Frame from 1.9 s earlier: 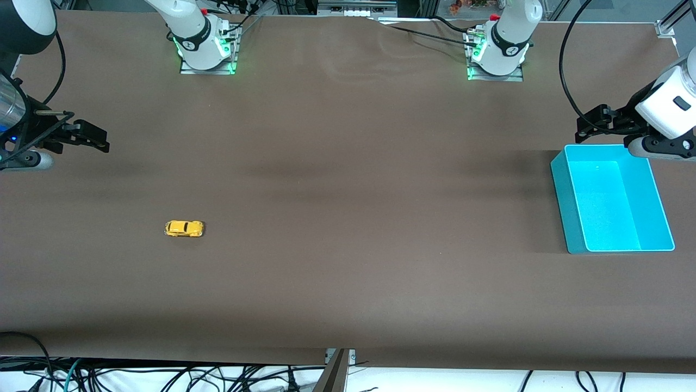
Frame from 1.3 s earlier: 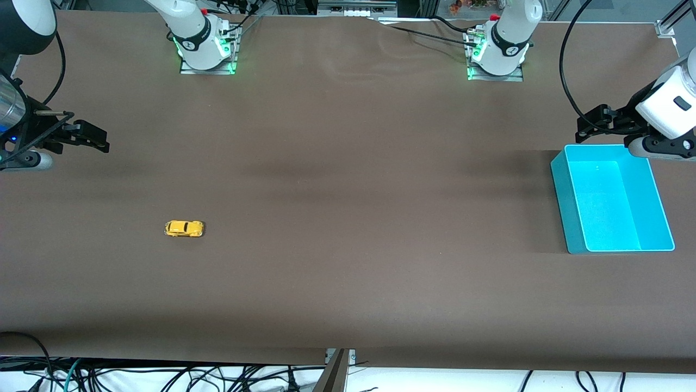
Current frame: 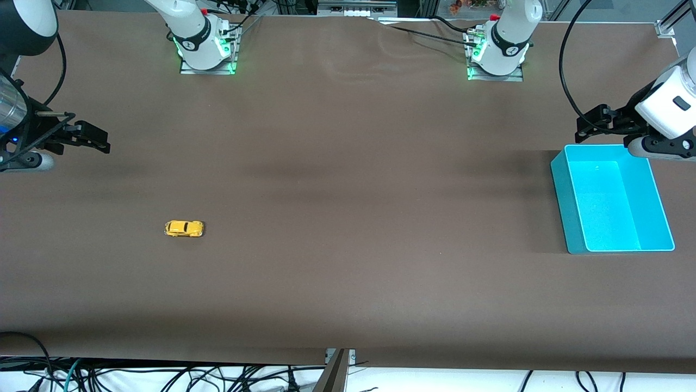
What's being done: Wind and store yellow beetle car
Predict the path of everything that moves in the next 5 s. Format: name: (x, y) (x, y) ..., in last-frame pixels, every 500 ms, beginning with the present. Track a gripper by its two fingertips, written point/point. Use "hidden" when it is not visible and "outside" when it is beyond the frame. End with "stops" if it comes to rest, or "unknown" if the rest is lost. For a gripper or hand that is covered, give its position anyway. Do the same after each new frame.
robot's right gripper: (64, 151)/(106, 149) (79, 159)/(119, 155) (90, 177)/(126, 159) (120, 212)/(144, 184) (150, 229)/(166, 201) (164, 238)/(174, 209) (171, 241)/(180, 214) (175, 241)/(182, 213) (176, 237)/(180, 219) stops

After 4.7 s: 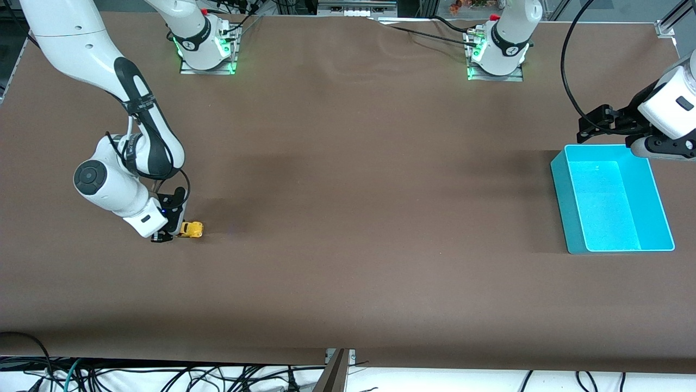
yellow beetle toy car: (184, 229) (177, 229) (169, 229) (164, 229) (158, 229) (156, 228) (178, 228) (252, 229) (344, 231) (389, 232) (400, 232)
robot's left gripper: (580, 138)/(625, 142) (581, 138)/(626, 142) (581, 138)/(626, 142) (581, 138)/(625, 142) (581, 138)/(625, 141) (581, 137)/(625, 141) (581, 137)/(625, 141) (581, 137)/(625, 140) (580, 132)/(624, 135) (570, 145)/(611, 152) (505, 191)/(535, 212)
robot's right gripper: (177, 234)/(180, 222) (172, 234)/(175, 222) (162, 234)/(165, 222) (155, 233)/(158, 222) (151, 233)/(153, 222) (147, 233)/(150, 222) (144, 240)/(149, 217) (136, 251)/(143, 222) (137, 255)/(145, 225) (134, 254)/(147, 223) (128, 238)/(151, 207)

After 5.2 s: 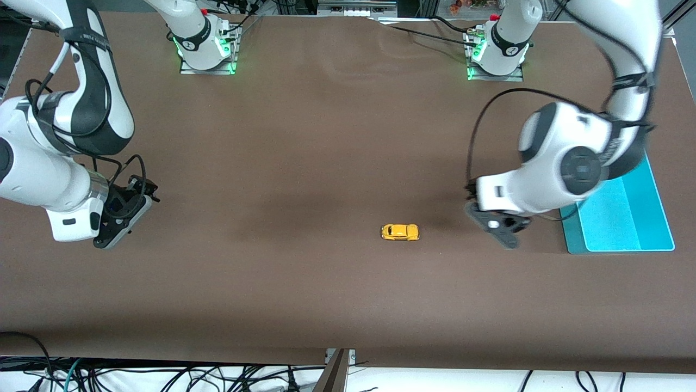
yellow beetle toy car: (400, 232) (400, 232) (400, 232) (400, 232) (415, 229) (441, 223) (507, 202) (576, 179) (606, 168) (597, 170) (590, 170)
robot's left gripper: (469, 197)/(495, 221) (414, 222)/(428, 252) (406, 226)/(411, 255) (400, 220)/(404, 249) (397, 223)/(399, 239) (434, 208)/(436, 223) (540, 172)/(543, 188) (601, 154)/(602, 170) (606, 160)/(608, 174) (592, 166)/(594, 179) (597, 157)/(599, 184)
robot's right gripper: (128, 227)/(154, 199) (110, 203)/(145, 181) (99, 184)/(140, 167) (64, 173)/(113, 158) (60, 167)/(106, 157) (64, 160)/(109, 154) stops

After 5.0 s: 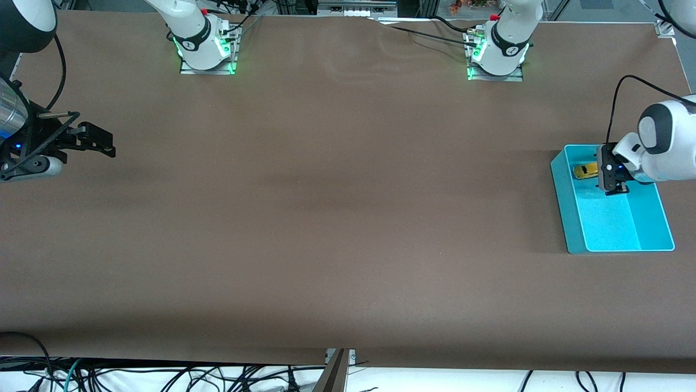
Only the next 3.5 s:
robot's left gripper: (598, 156)/(600, 184) (629, 139)/(633, 173) (614, 134)/(630, 169) (581, 119)/(617, 147) (569, 128)/(614, 130) (578, 129)/(618, 128) stops

